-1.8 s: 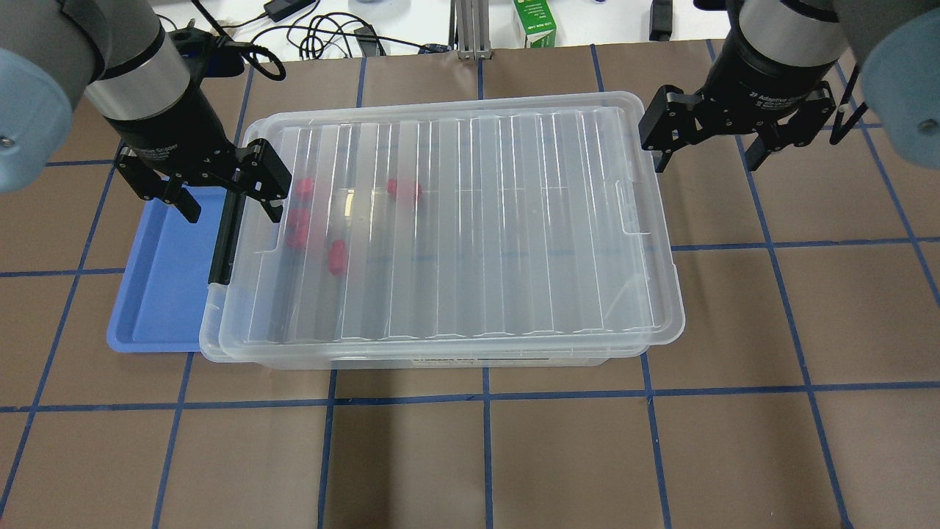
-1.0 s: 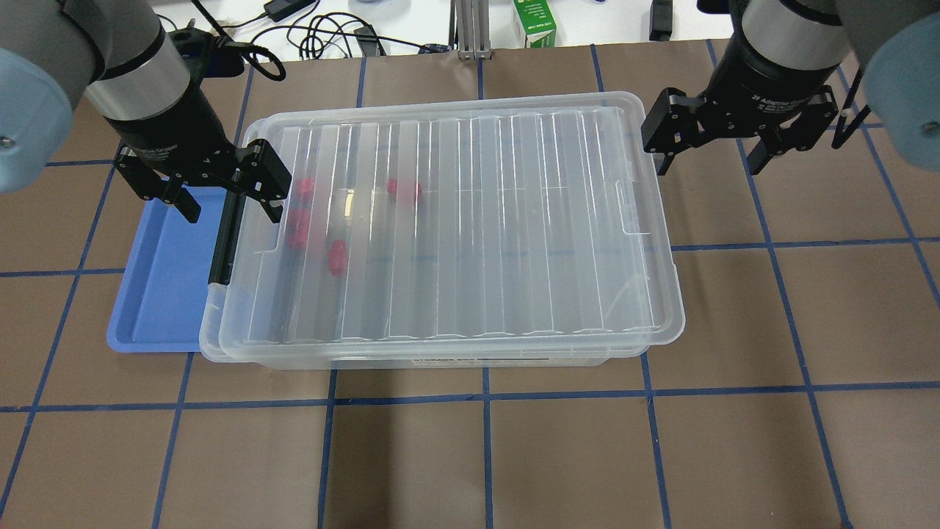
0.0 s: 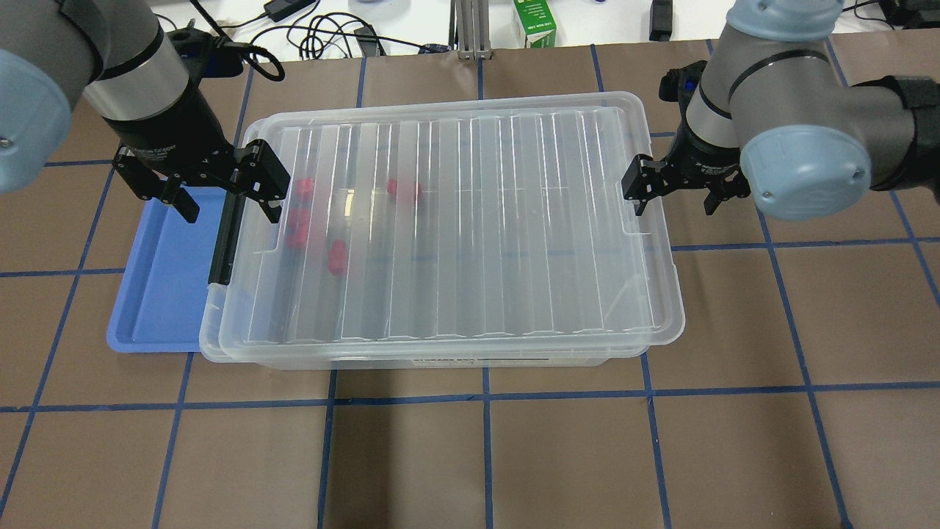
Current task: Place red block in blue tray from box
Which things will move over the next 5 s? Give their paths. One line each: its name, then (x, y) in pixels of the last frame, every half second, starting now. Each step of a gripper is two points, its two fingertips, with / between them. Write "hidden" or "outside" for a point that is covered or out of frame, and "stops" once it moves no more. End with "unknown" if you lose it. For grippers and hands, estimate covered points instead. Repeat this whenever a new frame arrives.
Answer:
clear plastic lid: (452, 223) (485, 222) (518, 221) (551, 220) (583, 220) (607, 220) (627, 220) stops
robot's left gripper: (199, 217)/(275, 216) (200, 216)/(275, 215) (200, 215)/(275, 215) (199, 216)/(273, 215) (197, 217)/(272, 215) (204, 218)/(276, 215) (240, 218)/(303, 214) (273, 230)/(321, 226) (288, 242)/(333, 237) (298, 249)/(341, 245) (311, 253)/(353, 248)
robot's right gripper: (641, 208)/(705, 208) (653, 209)/(716, 209) (700, 204)/(764, 200) (749, 205)/(814, 198) (785, 205)/(850, 196) (816, 209)/(882, 198) (829, 211)/(896, 201) (837, 209)/(905, 199) (852, 185)/(928, 176) (893, 170)/outside (817, 161)/(903, 158)

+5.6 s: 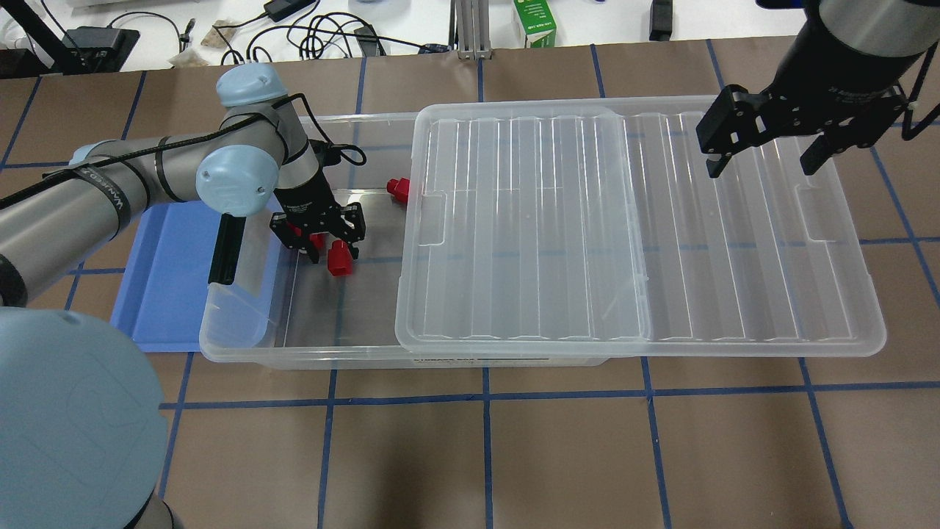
clear plastic lid: (630, 220) (630, 220) (630, 220) (630, 220) (630, 220) (630, 220) (630, 220) (630, 220) (615, 219) (595, 218) (542, 219)
red block: (339, 257) (333, 242) (316, 212) (264, 160) (159, 164) (164, 204) (183, 230) (198, 249) (202, 253) stops
robot's left gripper: (318, 261)/(356, 256) (329, 261)/(348, 259) (318, 223)/(338, 220) (262, 163)/(284, 160) (152, 163)/(174, 162) (155, 205)/(174, 205) (188, 242)/(206, 242) (196, 255)/(214, 255) (198, 257)/(218, 257) (168, 235)/(215, 235) (117, 190)/(173, 189)
robot's right gripper: (714, 170)/(801, 168) (703, 172)/(789, 170) (703, 172)/(789, 171) (703, 172)/(789, 170) (709, 171)/(795, 169) (823, 166)/(912, 159) (919, 216)/outside (892, 260)/outside (872, 260)/(939, 259) (833, 249)/(899, 250) (769, 233)/(835, 237)

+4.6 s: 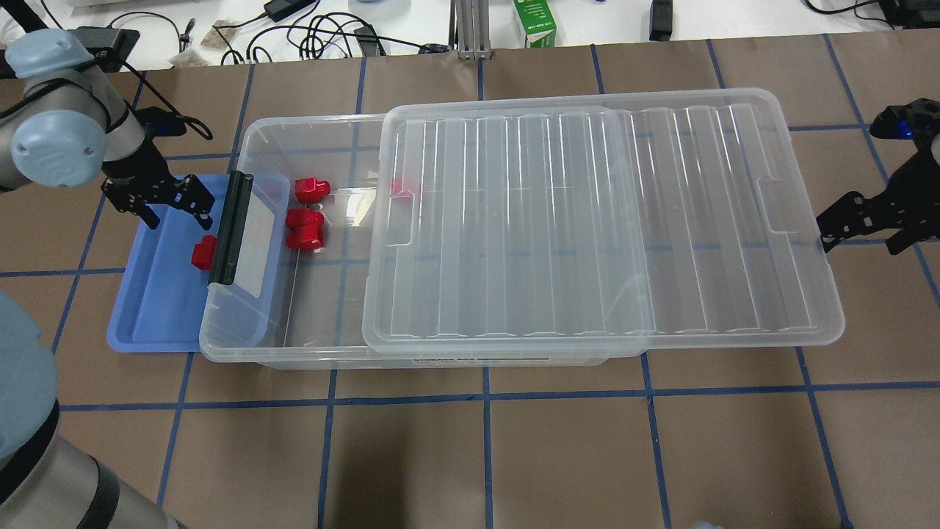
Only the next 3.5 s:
clear plastic lid: (592, 217) (534, 219) (488, 222) (456, 223) stops
robot's left gripper: (161, 228)/(209, 228) (109, 182)/(167, 180) (140, 157)/(210, 151) (221, 191)/(295, 190) (215, 209)/(291, 209) (206, 214)/(281, 214) stops
robot's right gripper: (824, 246)/(890, 248) (758, 232)/(824, 235) (708, 228)/(773, 230) (676, 228)/(741, 227) (676, 208)/(742, 205) (700, 181)/(776, 178) (725, 173)/(810, 169) (677, 178)/(763, 177)

